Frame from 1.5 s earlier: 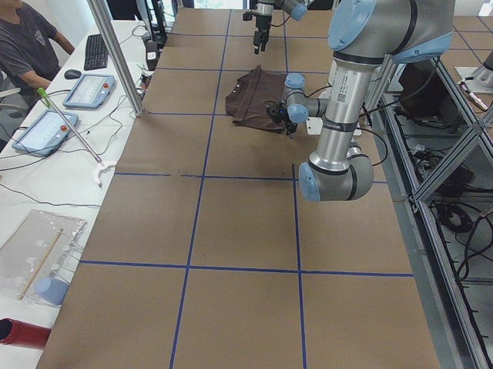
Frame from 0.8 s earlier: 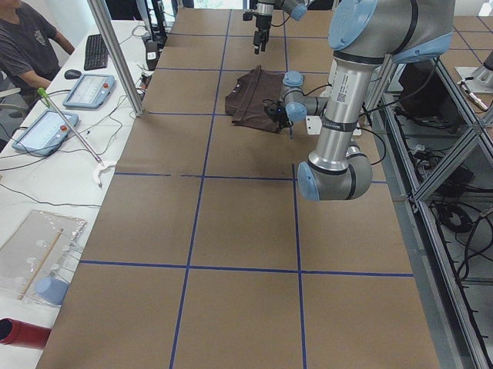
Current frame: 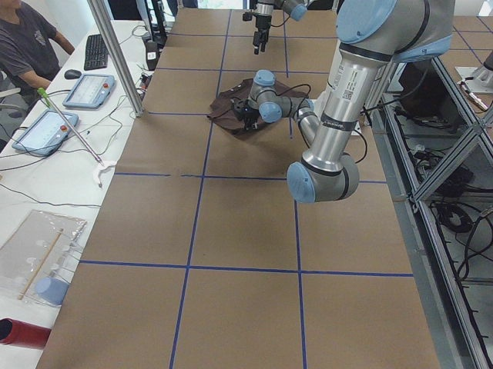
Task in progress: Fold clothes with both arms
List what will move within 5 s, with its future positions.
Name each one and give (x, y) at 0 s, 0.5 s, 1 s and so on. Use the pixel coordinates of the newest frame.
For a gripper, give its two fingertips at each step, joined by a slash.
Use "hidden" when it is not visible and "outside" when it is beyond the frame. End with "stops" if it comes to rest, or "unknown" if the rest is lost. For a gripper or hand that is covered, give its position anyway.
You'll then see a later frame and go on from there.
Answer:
dark brown shirt: (251, 105) (241, 109) (231, 112) (225, 115) stops
robot's left gripper: (245, 131)/(245, 131) (207, 134)/(207, 134) (184, 128)/(184, 127) (176, 126)/(176, 123) (174, 126)/(176, 112) (194, 118)/(196, 102) (206, 116)/(208, 99) (211, 118)/(214, 101) stops
robot's right gripper: (257, 55)/(262, 53) (256, 56)/(262, 53) (256, 55)/(262, 53) (256, 57)/(262, 55) (254, 66)/(259, 62) (256, 79)/(258, 71) (263, 88)/(263, 78) (265, 101)/(265, 89) (265, 105)/(264, 92) (264, 103)/(263, 90) (262, 100)/(260, 86)

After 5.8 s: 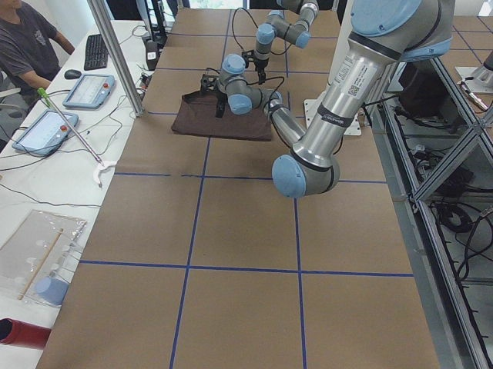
robot's right gripper: (260, 85)/(257, 72) (256, 101)/(252, 88) (261, 105)/(257, 92) (262, 105)/(259, 92) (262, 104)/(258, 90) (258, 98)/(255, 85) (255, 79)/(252, 66) (242, 85)/(240, 73) (228, 101)/(226, 89) (229, 101)/(228, 88) (226, 95)/(225, 82)

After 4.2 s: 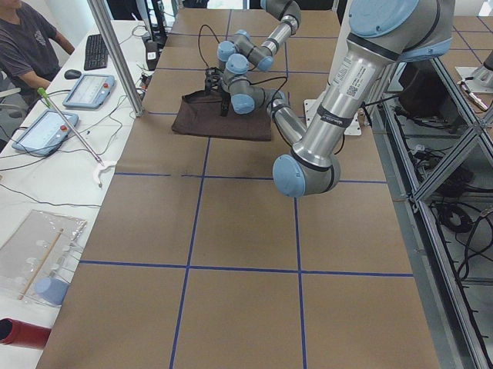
robot's left gripper: (222, 115)/(224, 99) (222, 115)/(224, 99) (222, 114)/(224, 97) (224, 114)/(225, 97) (251, 120)/(246, 104) (271, 131)/(263, 118) (270, 138)/(261, 125) (267, 143)/(259, 131) stops
robot's right gripper: (228, 102)/(226, 89) (229, 100)/(228, 87) (224, 90)/(223, 78) (222, 81)/(220, 70) (233, 75)/(232, 66) (246, 77)/(247, 68) stops

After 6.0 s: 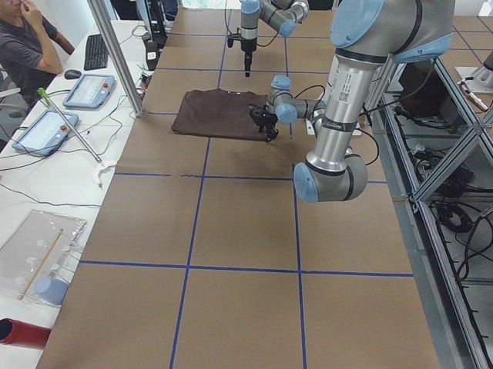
robot's left gripper: (267, 142)/(260, 132) (268, 141)/(262, 133) (266, 137)/(265, 136) (267, 132)/(267, 132) stops
robot's right gripper: (248, 77)/(249, 69) (248, 77)/(248, 69) (248, 77)/(248, 69) (248, 77)/(249, 69) (252, 85)/(259, 78) (262, 95)/(271, 88) (263, 99)/(272, 91) (262, 102)/(271, 94) stops

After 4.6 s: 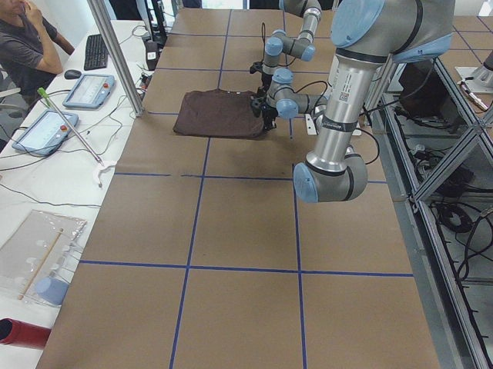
dark brown shirt: (224, 114) (224, 114) (224, 114) (224, 114) (224, 114) (225, 114) (234, 115) (243, 117) (249, 117) (244, 117) (238, 118)
robot's left gripper: (265, 130)/(265, 130) (265, 130)/(265, 130) (265, 130)/(265, 130) (265, 130)/(265, 130) (265, 130)/(265, 130) (265, 130)/(265, 130) (268, 127)/(267, 126) (287, 122)/(287, 122) (298, 114)/(298, 113) (275, 114)/(275, 113) (254, 116)/(253, 115)
robot's right gripper: (261, 103)/(270, 95) (261, 103)/(270, 96) (261, 103)/(270, 96) (262, 103)/(270, 97) (263, 103)/(268, 99) (264, 101)/(265, 101) (266, 97)/(266, 97) (277, 93)/(277, 93) (279, 91)/(280, 90) (260, 83)/(261, 83) (245, 87)/(246, 87)

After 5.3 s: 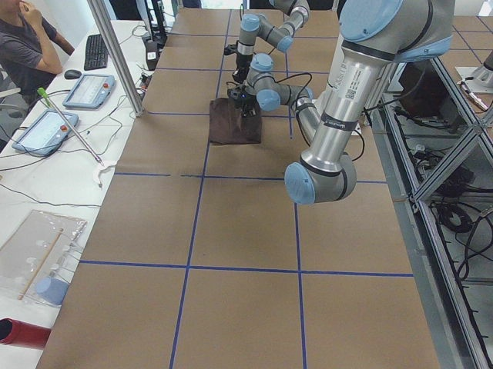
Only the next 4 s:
dark brown shirt: (235, 119) (229, 120) (224, 121) (220, 122) stops
robot's left gripper: (243, 117)/(243, 117) (233, 121)/(233, 121) (191, 134)/(189, 130) (179, 140)/(174, 123) (188, 138)/(185, 122) (187, 141)/(185, 124) (185, 144)/(184, 127) stops
robot's right gripper: (239, 89)/(240, 89) (227, 93)/(227, 93) (197, 91)/(203, 89) (186, 83)/(198, 78) (194, 83)/(204, 76) (215, 105)/(220, 94) (218, 118)/(221, 106) (215, 118)/(218, 106) (206, 115)/(208, 103)

